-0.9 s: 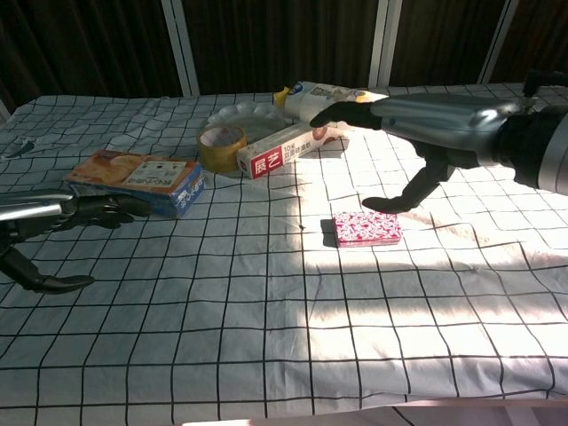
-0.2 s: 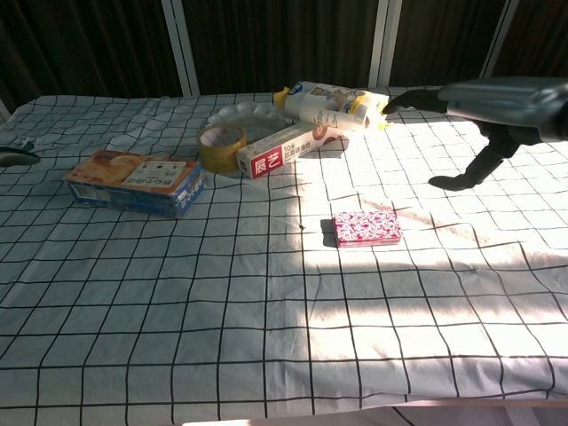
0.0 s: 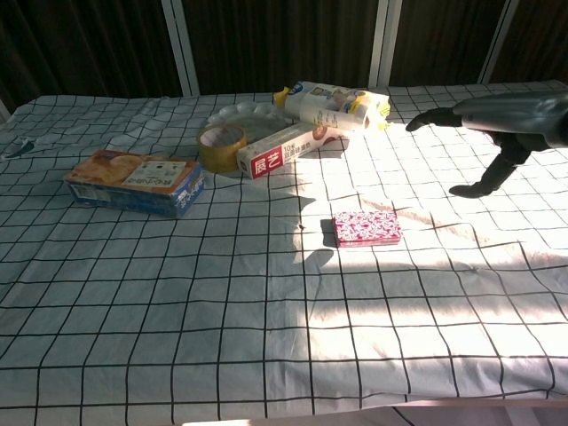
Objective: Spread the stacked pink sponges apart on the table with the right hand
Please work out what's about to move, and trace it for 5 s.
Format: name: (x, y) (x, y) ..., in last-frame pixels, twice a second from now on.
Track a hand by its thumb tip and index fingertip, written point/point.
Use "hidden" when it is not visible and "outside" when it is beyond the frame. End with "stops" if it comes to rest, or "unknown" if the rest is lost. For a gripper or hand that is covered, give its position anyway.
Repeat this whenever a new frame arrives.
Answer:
pink patterned sponge: (367, 227) (367, 227) (367, 227) (367, 227) (368, 227) (369, 226) (349, 217) (350, 262) (347, 292) stops
right robot hand: (450, 191)/(407, 129) (406, 233)/(367, 178) (392, 239)/(361, 196) (382, 244)/(357, 208) (378, 243)/(357, 211) (376, 241)/(357, 210) (359, 233)/(337, 200) (365, 280)/(332, 243) (373, 305)/(333, 246) (382, 234)/(347, 185) (381, 245)/(349, 201)

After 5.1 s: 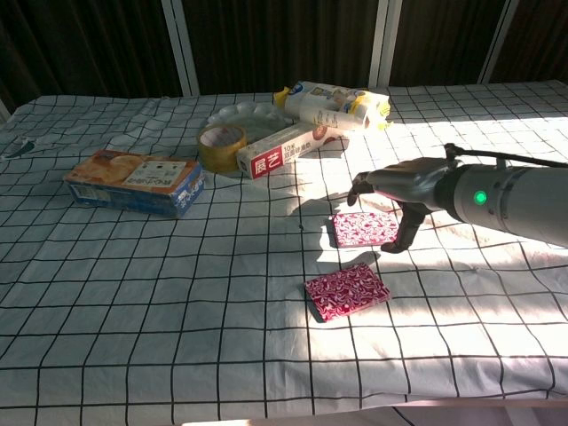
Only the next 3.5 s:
pink patterned sponge: (367, 230) (367, 230) (370, 231) (368, 226) (374, 217) (440, 272) (440, 275) (440, 277)
right robot hand: (381, 248)/(350, 204) (379, 247)/(355, 212) (373, 248)/(359, 215) (378, 241)/(359, 209) (388, 234)/(362, 199) (460, 291)/(421, 251) (504, 268)/(450, 196) outside

